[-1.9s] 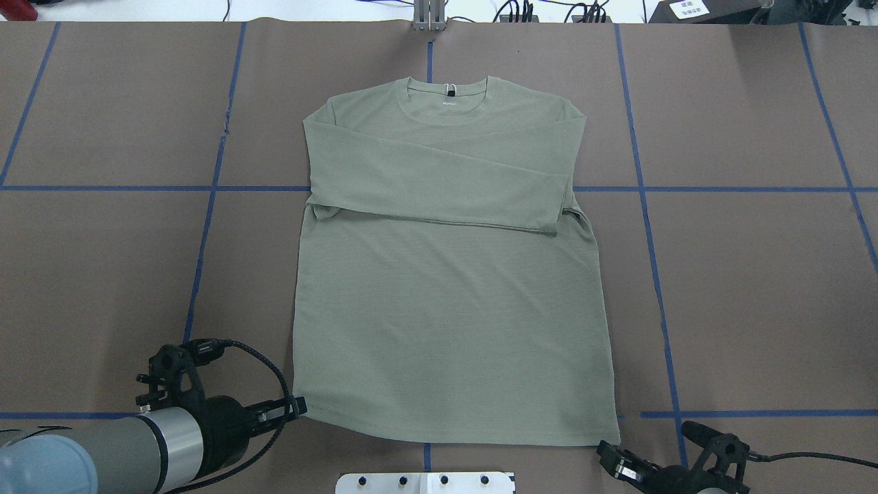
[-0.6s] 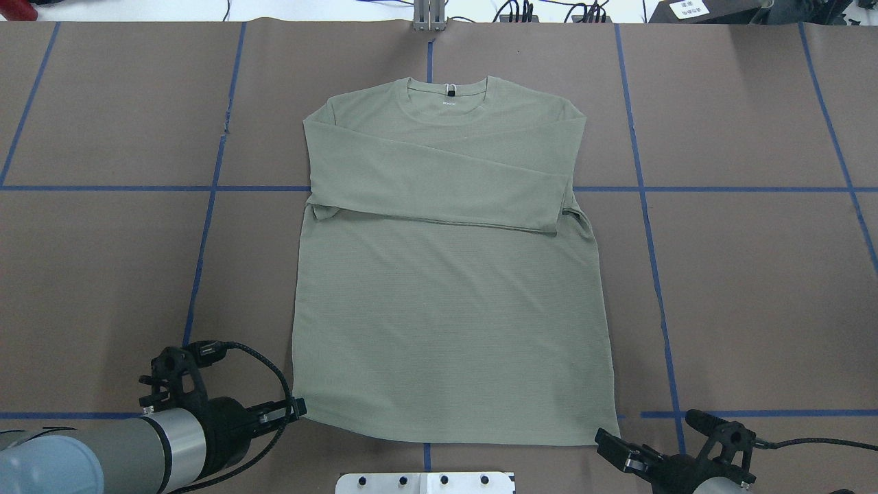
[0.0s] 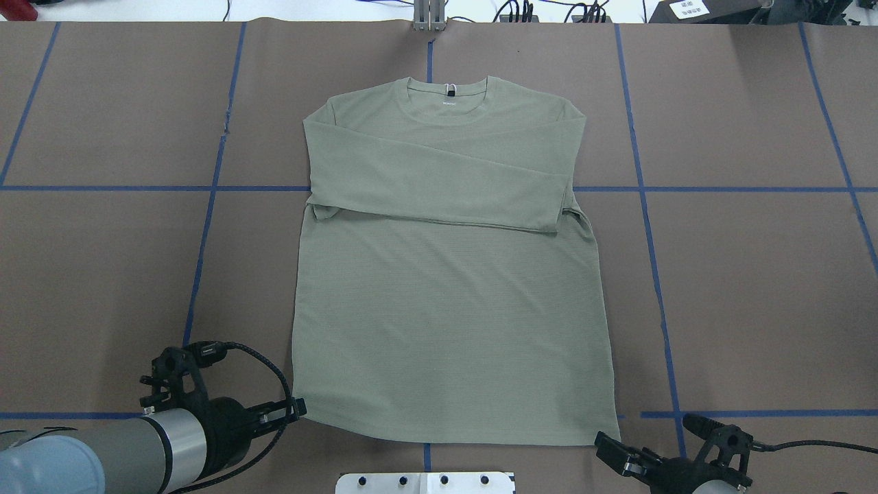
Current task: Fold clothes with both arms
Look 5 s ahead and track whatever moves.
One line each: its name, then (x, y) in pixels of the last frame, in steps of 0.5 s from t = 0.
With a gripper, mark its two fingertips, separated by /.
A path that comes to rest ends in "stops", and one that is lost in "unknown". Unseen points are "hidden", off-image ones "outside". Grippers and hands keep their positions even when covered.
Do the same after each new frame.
green long-sleeved shirt: (451, 266) (451, 266) (451, 266) (451, 266) (451, 271) (448, 299) (440, 263) (436, 232) (436, 223) (436, 217) (436, 212)
robot's left gripper: (302, 405)/(303, 404) (302, 404)/(303, 404) (302, 404)/(303, 404) (302, 405)/(304, 404) (302, 406)/(303, 405) (266, 455)/(268, 454) (280, 356)/(282, 356) (283, 222)/(284, 222) (286, 163)/(287, 163) (291, 145)/(293, 145) (286, 131)/(288, 132)
robot's right gripper: (596, 436)/(640, 452) (594, 438)/(630, 450) (598, 438)/(626, 448) (609, 440)/(614, 442) (614, 430)/(615, 431) (642, 447)/(643, 447) (599, 338)/(600, 338) (583, 200)/(584, 200) (579, 138)/(580, 138) (576, 124)/(577, 124) (574, 123)/(574, 123)

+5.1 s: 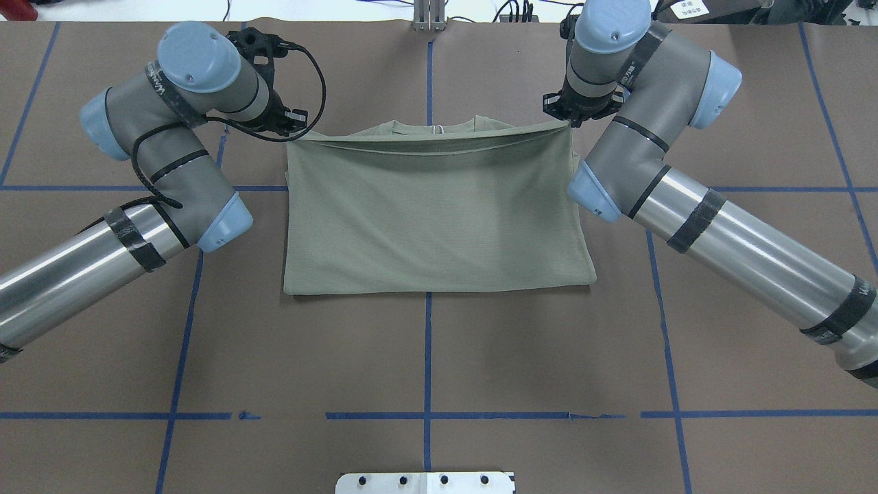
green long-sleeved shirt: (436, 211) (436, 211) (436, 211) (436, 211) (436, 211) (436, 211) (436, 211) (434, 212) (398, 210) (341, 188) (312, 167)
robot's left gripper: (285, 131)/(287, 131) (284, 130)/(288, 130) (267, 136)/(308, 141) (254, 193)/(300, 194) (276, 264)/(313, 257) (287, 275)/(313, 268) (289, 279)/(313, 273) (298, 282)/(299, 282) (231, 227)/(232, 227) (190, 119)/(191, 119) (196, 66)/(198, 67)
robot's right gripper: (574, 123)/(575, 123) (574, 125)/(577, 125) (559, 116)/(599, 112) (564, 105)/(613, 99) (565, 103)/(614, 98) (565, 103)/(614, 97) (565, 103)/(614, 97) (565, 103)/(614, 98) (565, 103)/(614, 98) (564, 102)/(612, 97) (553, 99)/(602, 95)

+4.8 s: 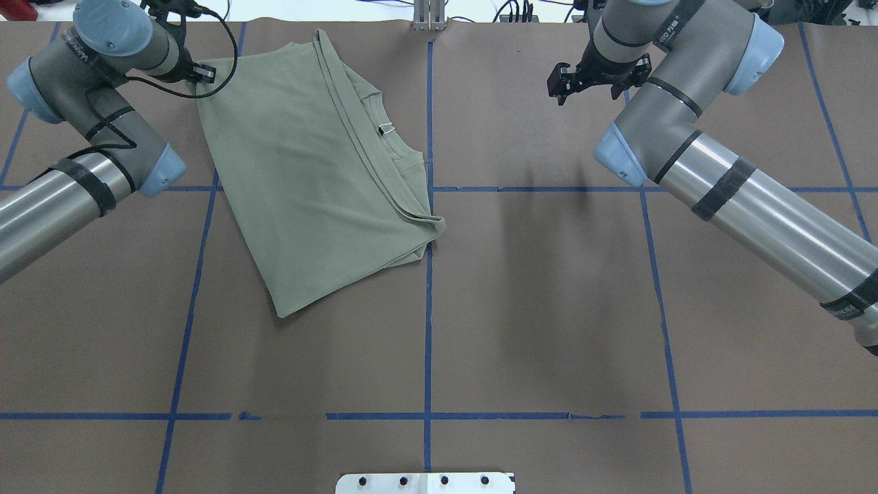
robot's left gripper: (194, 76)/(195, 76) (189, 61)/(215, 69) (170, 73)/(212, 84) (165, 79)/(207, 90) stops
robot's right gripper: (560, 101)/(609, 95) (507, 96)/(556, 98) (422, 110)/(464, 121) (394, 146)/(427, 154) (398, 157)/(427, 162) (399, 162)/(426, 165) (398, 164)/(425, 167) (398, 165)/(424, 169) (398, 167)/(422, 170) (399, 170)/(423, 173) (405, 171)/(416, 172)

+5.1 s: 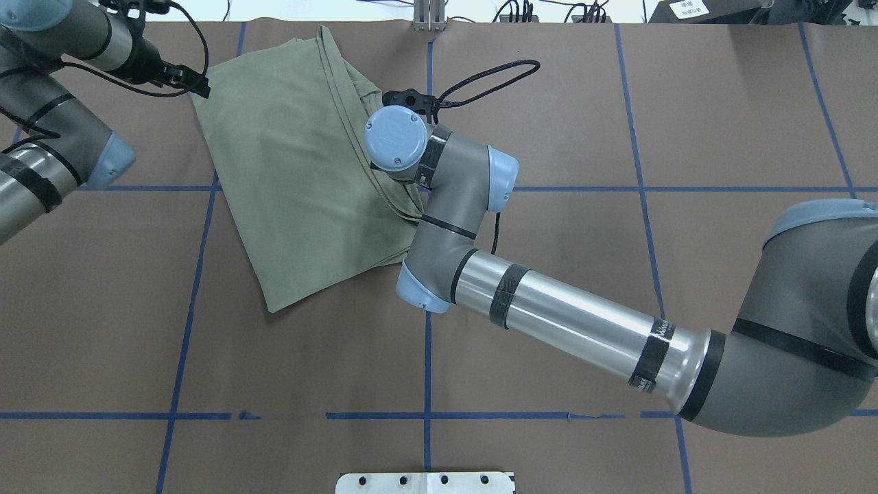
green long-sleeved shirt: (309, 165) (316, 169) (363, 194) (415, 233) (432, 251) stops
robot's right gripper: (408, 170)/(413, 171) (411, 167)/(412, 168) (464, 205)/(465, 205) (515, 273)/(516, 273) (523, 302)/(526, 302) (469, 289)/(509, 285) (448, 307)/(496, 291) (481, 340)/(520, 317) (493, 359)/(518, 342) (505, 356)/(518, 348) (518, 344)/(518, 344)

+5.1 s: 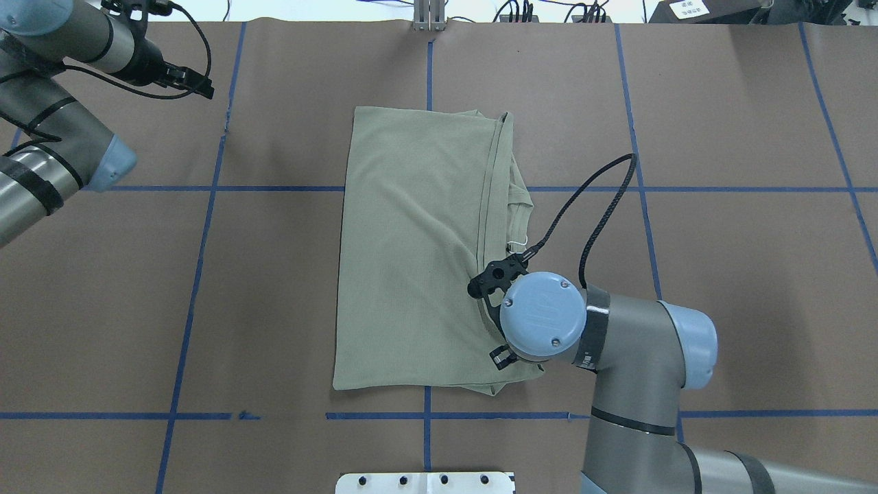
robot's left gripper: (170, 83)/(212, 94) (172, 83)/(213, 95) (174, 83)/(215, 94) (205, 120)/(247, 122) (271, 237)/(313, 226) (304, 351)/(346, 334) (324, 389)/(364, 371) (337, 385)/(374, 369) (339, 388)/(375, 372) (347, 397)/(375, 385) (350, 397)/(374, 387)
robot's right gripper: (526, 345)/(526, 345) (554, 373)/(554, 372) (532, 388)/(548, 386) (498, 305)/(552, 302) (494, 261)/(546, 272) stops

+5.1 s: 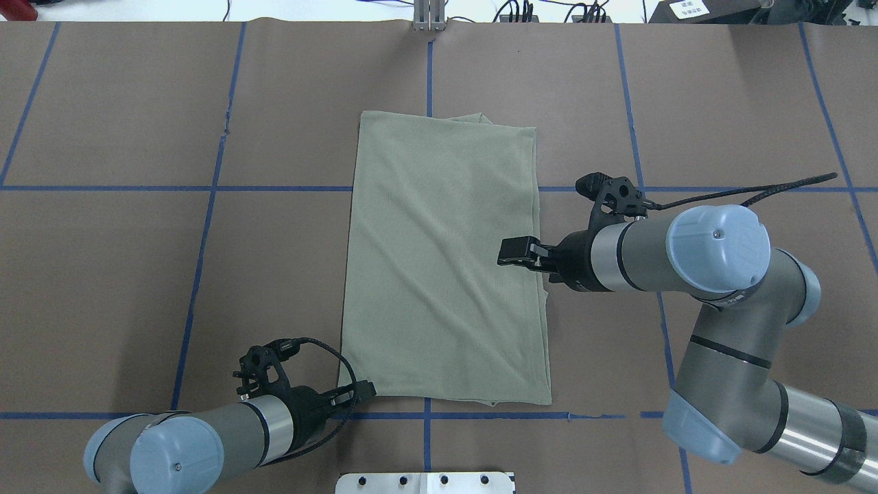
green long-sleeved shirt: (444, 261) (444, 261) (444, 261) (444, 261) (444, 261) (444, 261) (444, 261) (445, 262) (444, 266) (438, 275) (434, 281)
robot's left gripper: (351, 396)/(373, 387) (344, 393)/(372, 382) (348, 391)/(371, 382) (361, 384)/(363, 384) (364, 384)/(365, 384) (363, 384)/(364, 384) (362, 385)/(364, 384) (365, 385)/(367, 384) (366, 405)/(367, 405) (338, 413)/(341, 413) (353, 302)/(355, 302)
robot's right gripper: (500, 258)/(547, 274) (500, 258)/(547, 274) (501, 259)/(548, 276) (505, 285)/(549, 316) (494, 353)/(537, 387) (480, 369)/(522, 402) (483, 367)/(510, 389) (496, 370)/(498, 371) (503, 368)/(505, 370) (506, 362)/(508, 364) (493, 292)/(495, 294)

